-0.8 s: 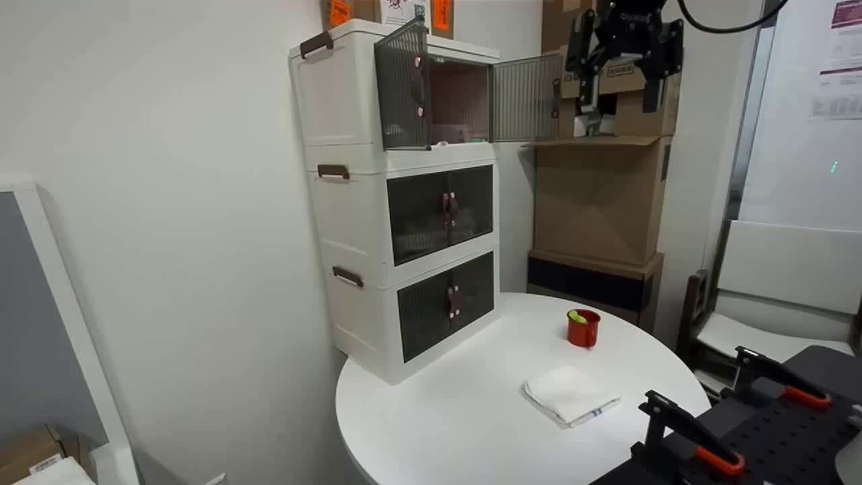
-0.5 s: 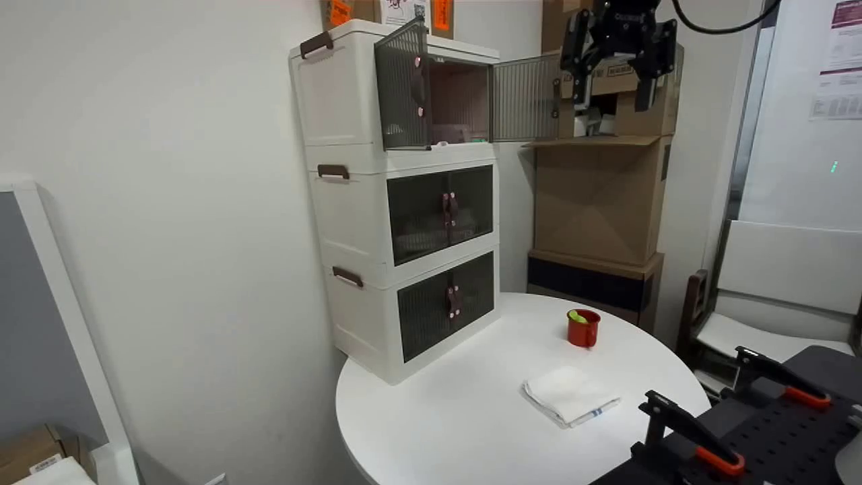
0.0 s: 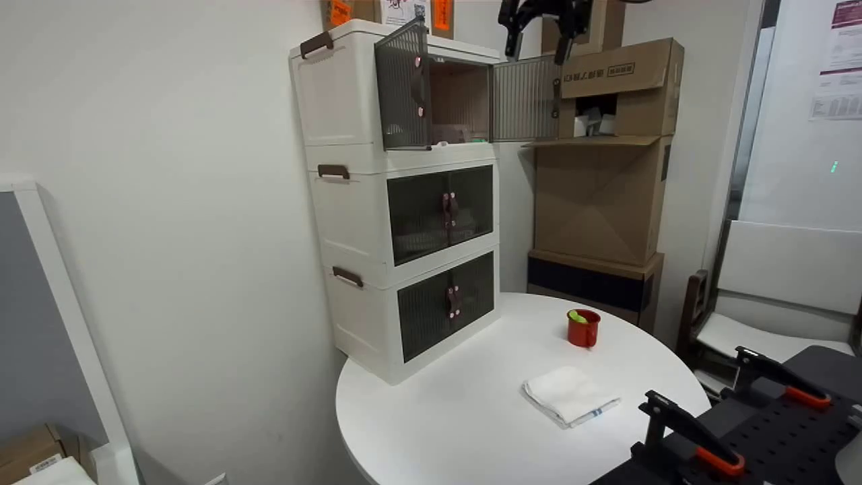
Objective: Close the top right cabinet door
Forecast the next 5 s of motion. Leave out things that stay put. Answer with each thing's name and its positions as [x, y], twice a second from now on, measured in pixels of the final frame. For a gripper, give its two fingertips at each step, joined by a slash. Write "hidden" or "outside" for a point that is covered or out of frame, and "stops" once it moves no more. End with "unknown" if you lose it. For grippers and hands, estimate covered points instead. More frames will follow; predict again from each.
ribbed translucent cabinet door: [527, 98] [527, 98] [527, 98] [527, 98] [527, 98] [522, 98] [508, 98] [493, 99] [477, 100] [467, 101] [467, 101]
black robot gripper: [512, 59]/[560, 63] [533, 32]/[573, 30] [556, 24]/[588, 18] [558, 50]/[580, 46] [547, 66]/[558, 65] [532, 66]/[539, 72] [506, 73]/[515, 78] [482, 75]/[495, 80] [457, 77]/[476, 82] [449, 80]/[473, 84] [477, 85]/[504, 87]

